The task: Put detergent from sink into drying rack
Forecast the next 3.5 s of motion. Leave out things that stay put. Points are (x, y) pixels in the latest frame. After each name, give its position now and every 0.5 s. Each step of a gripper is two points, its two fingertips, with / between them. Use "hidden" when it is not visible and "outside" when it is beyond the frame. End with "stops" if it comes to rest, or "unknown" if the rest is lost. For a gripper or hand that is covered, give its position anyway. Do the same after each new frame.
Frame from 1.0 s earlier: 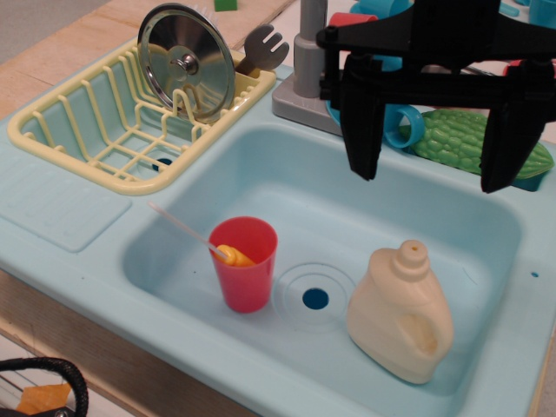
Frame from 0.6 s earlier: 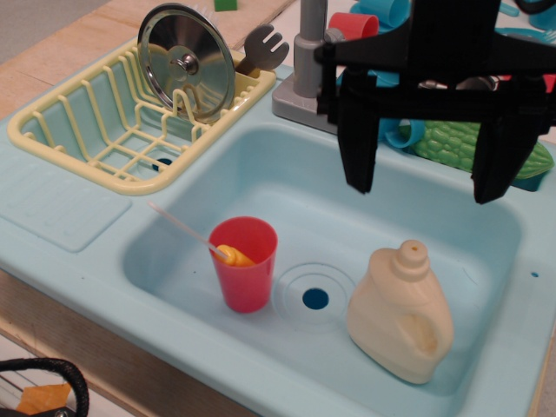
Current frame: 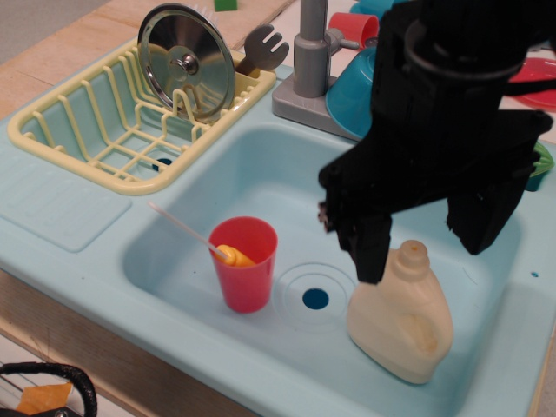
cream detergent bottle: (400, 315) (400, 315) (400, 315) (395, 290) (372, 156) (254, 74) (196, 98) (149, 117)
black robot gripper: (371, 282)/(474, 254) (381, 301)/(468, 263) (394, 327)/(447, 288) (389, 300)/(443, 264) (366, 156)/(426, 131) (237, 61)/(299, 35) (161, 45)/(227, 17) (100, 32)/(169, 3)

